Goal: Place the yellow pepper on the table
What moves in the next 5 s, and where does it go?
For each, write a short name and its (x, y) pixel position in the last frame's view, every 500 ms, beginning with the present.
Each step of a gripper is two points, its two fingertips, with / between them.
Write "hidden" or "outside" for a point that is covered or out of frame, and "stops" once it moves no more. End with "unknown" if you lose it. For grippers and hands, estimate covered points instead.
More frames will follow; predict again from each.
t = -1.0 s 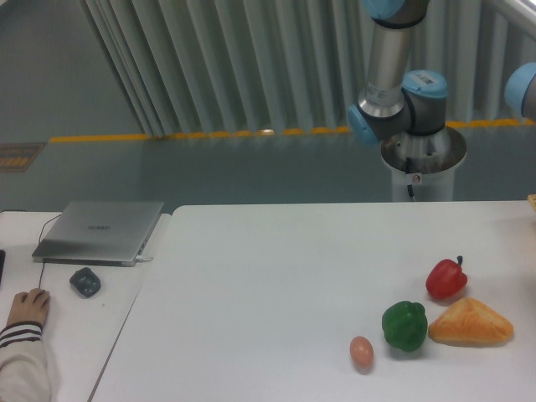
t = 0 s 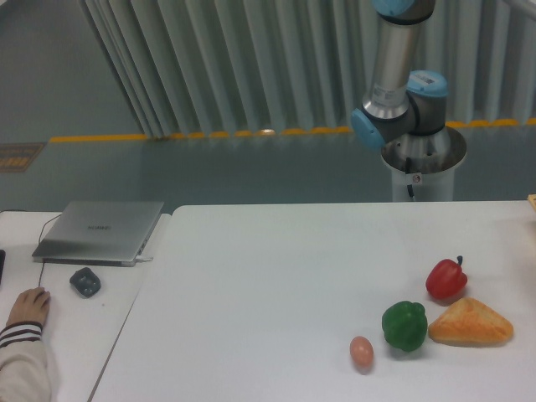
gripper: outside outside outside outside outside outside outside outside outside/(533, 254) (533, 291)/(513, 284) outside/(497, 282)

